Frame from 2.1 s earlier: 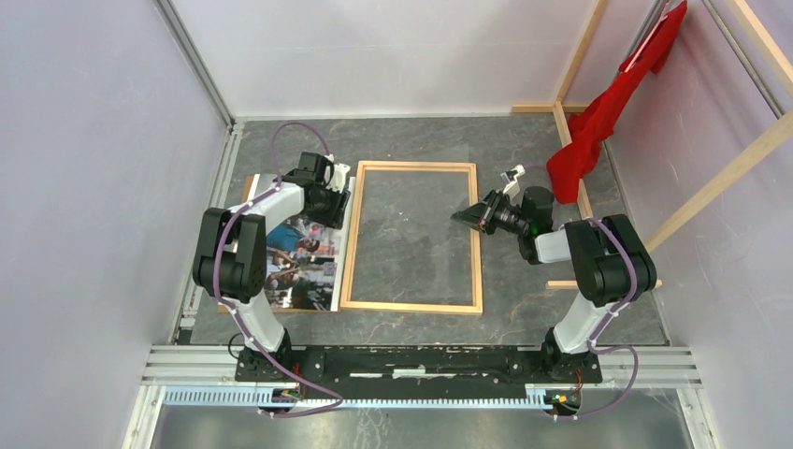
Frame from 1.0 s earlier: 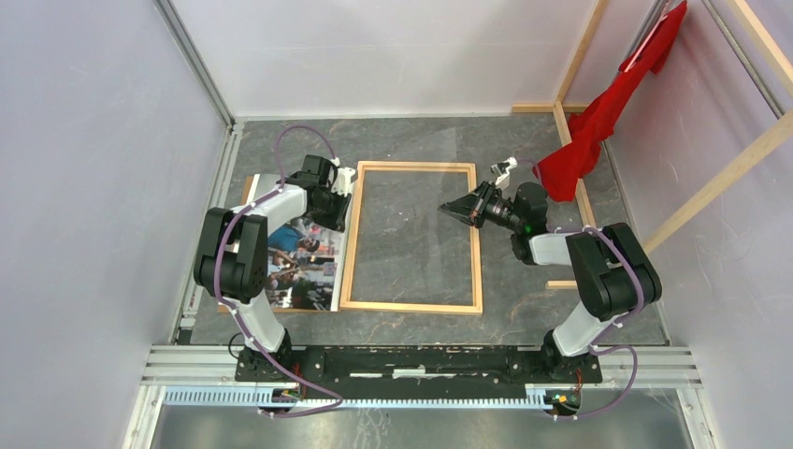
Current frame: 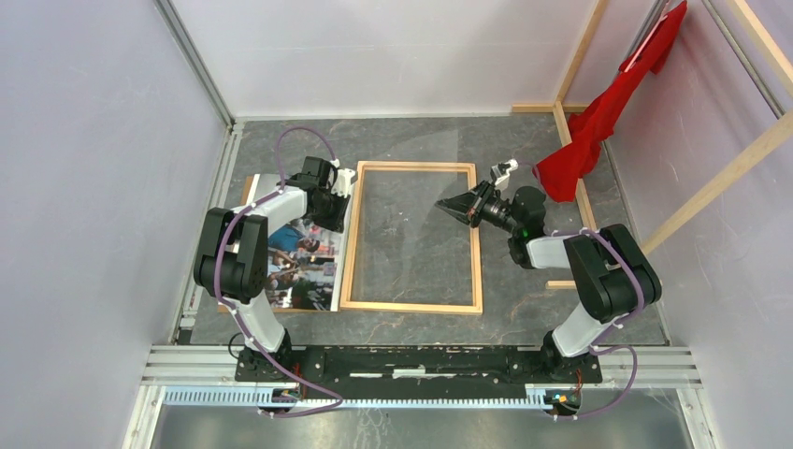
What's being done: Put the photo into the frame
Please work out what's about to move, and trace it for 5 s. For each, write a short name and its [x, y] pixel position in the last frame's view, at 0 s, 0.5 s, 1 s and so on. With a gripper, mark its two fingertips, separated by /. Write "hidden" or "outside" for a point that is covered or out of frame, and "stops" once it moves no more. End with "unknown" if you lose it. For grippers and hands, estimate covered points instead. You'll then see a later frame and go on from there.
robot's left gripper: [340, 229]/[343, 230] [340, 229]/[343, 230] [340, 229]/[343, 230] [341, 229]/[343, 230] [341, 229]/[342, 229] [324, 218]/[326, 219] [326, 220]/[328, 220] [337, 226]/[339, 226] stops
robot's right gripper: [436, 204]/[436, 204] [446, 207]/[446, 207] [450, 212]/[450, 212] [440, 208]/[440, 208] [432, 189]/[432, 189] [432, 180]/[432, 180] [441, 196]/[441, 196] [443, 210]/[443, 210] [443, 213]/[443, 213] [445, 216]/[445, 216] [450, 221]/[450, 221]

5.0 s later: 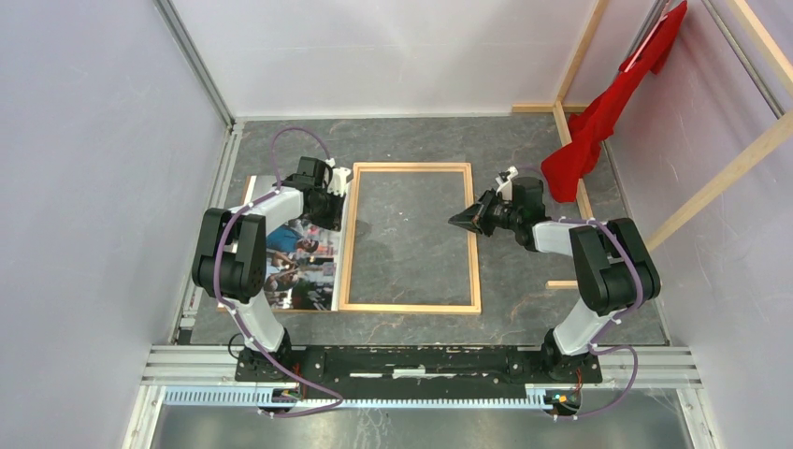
robot's right gripper: [450, 221]/[450, 221] [449, 219]/[449, 219] [440, 214]/[440, 214] [440, 213]/[440, 213] [446, 220]/[447, 221] [448, 216]/[448, 216] [450, 219]/[450, 219] [449, 215]/[449, 215] [450, 218]/[450, 218] [449, 213]/[460, 218] [450, 213]/[470, 218]

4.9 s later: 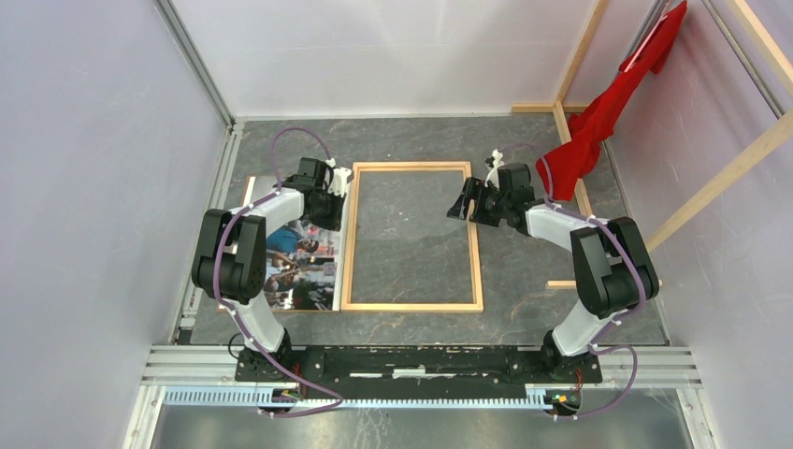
clear pane: [413, 234] [413, 234] [413, 234] [415, 234] [415, 234] [415, 234] [415, 234] [415, 234] [415, 234] [421, 234] [434, 233]
wooden picture frame: [413, 234] [413, 234] [413, 234] [415, 234] [415, 234] [415, 234] [415, 234] [415, 234] [415, 234] [421, 234] [434, 233]
robot's left gripper: [339, 228]/[340, 228] [339, 228]/[340, 228] [340, 228]/[340, 228] [350, 227]/[350, 227] [299, 201]/[300, 201] [238, 219]/[239, 219] [224, 227]/[225, 227] [216, 234]/[218, 234] [218, 233]/[219, 233] [222, 233]/[224, 233] [226, 234]/[228, 234]
robot's right gripper: [450, 213]/[470, 218] [453, 212]/[475, 215] [449, 209]/[471, 212] [454, 201]/[478, 205] [365, 201]/[390, 196] [325, 227]/[349, 218] [330, 227]/[354, 219] [331, 230]/[354, 220] [317, 227]/[332, 219] [336, 234]/[351, 228] [340, 232]/[358, 228]

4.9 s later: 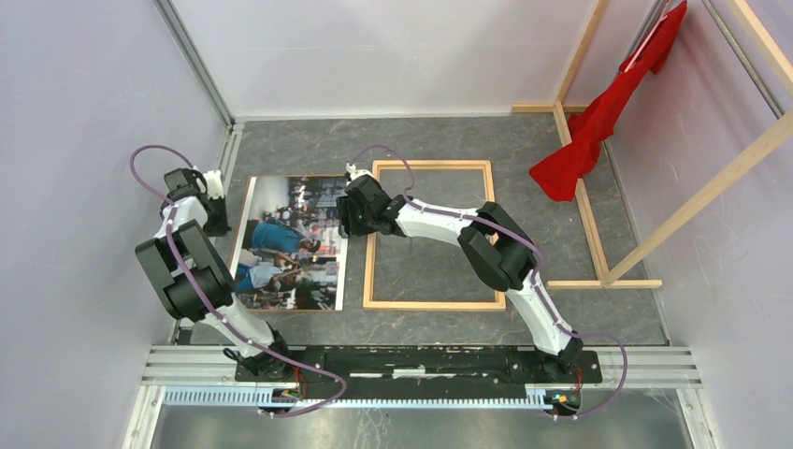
robot's right gripper: [341, 232]/[359, 228] [331, 233]/[349, 232] [330, 233]/[347, 232] [327, 235]/[345, 231] [332, 239]/[349, 237] [324, 223]/[342, 223] [335, 237]/[355, 236] [329, 234]/[349, 233] [326, 236]/[346, 234] [326, 237]/[345, 234] [313, 226]/[331, 222]

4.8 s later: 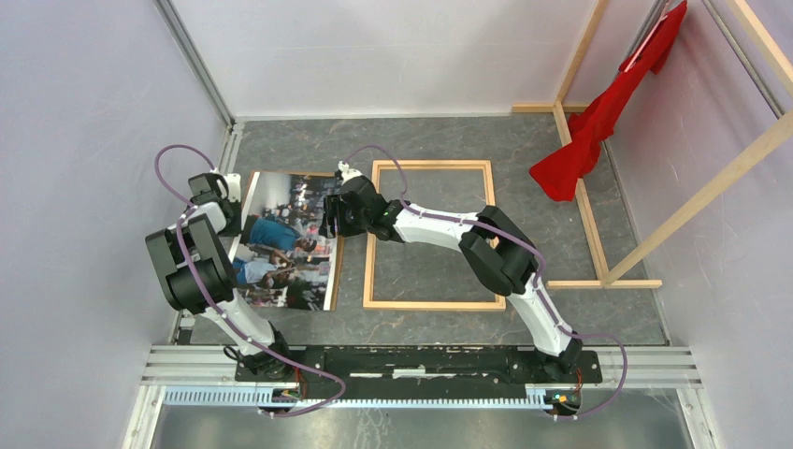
printed photo: [289, 239] [289, 241] [290, 242] [289, 243] [292, 236] [356, 211] [466, 175] [509, 197] [495, 232] [481, 240] [458, 242]
robot's left gripper: [235, 233]/[235, 233] [235, 233]/[235, 233] [235, 233]/[235, 233] [235, 233]/[235, 233] [233, 232]/[237, 233] [230, 236]/[254, 236] [232, 239]/[256, 239] stops
robot's right gripper: [320, 232]/[338, 229] [312, 230]/[328, 228] [315, 230]/[328, 233] [323, 240]/[336, 245] [325, 240]/[325, 240] [360, 166]/[360, 166] [508, 153]/[508, 153] [495, 189]/[495, 189] [460, 226]/[460, 226] [439, 234]/[439, 234] [427, 223]/[427, 223]

